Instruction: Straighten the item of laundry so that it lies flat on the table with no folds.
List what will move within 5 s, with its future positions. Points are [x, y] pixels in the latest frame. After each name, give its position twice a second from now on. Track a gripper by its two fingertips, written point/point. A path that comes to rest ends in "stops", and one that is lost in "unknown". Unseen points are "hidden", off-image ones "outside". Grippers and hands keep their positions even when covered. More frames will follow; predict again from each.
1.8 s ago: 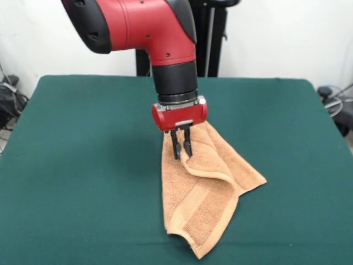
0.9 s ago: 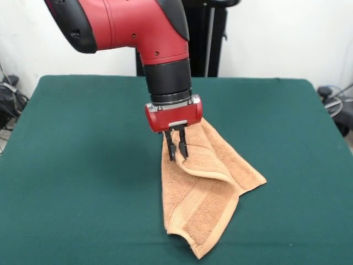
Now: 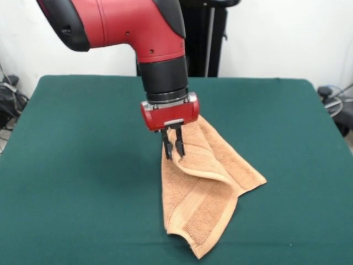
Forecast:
orange towel: [200, 172] [199, 172] [197, 172] [196, 172] [195, 172] [194, 173] [189, 174] [181, 179] [177, 181] [177, 181] [170, 180]
gripper: [181, 156]/[180, 156] [176, 157]/[174, 157] [163, 162]/[162, 162] [163, 169]/[162, 169] [162, 174]/[161, 175] [157, 174]/[156, 175] [140, 174]/[139, 174] [130, 176]/[129, 176] [142, 175]/[141, 175] [132, 168]/[131, 168] [102, 160]/[101, 160]

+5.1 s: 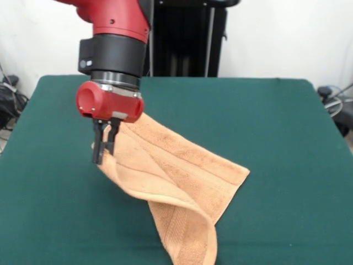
orange towel: [169, 179] [160, 178] [152, 178] [141, 184] [137, 185] [132, 187] [128, 187] [122, 192] stops
gripper: [112, 163]/[111, 164] [92, 151]/[91, 151] [82, 138]/[80, 138] [66, 130]/[64, 130] [62, 132]/[61, 132] [55, 133]/[54, 132] [48, 131]/[45, 131] [42, 130]/[19, 125] [42, 128]/[19, 123] [102, 141]/[84, 137] [129, 141]/[112, 138]

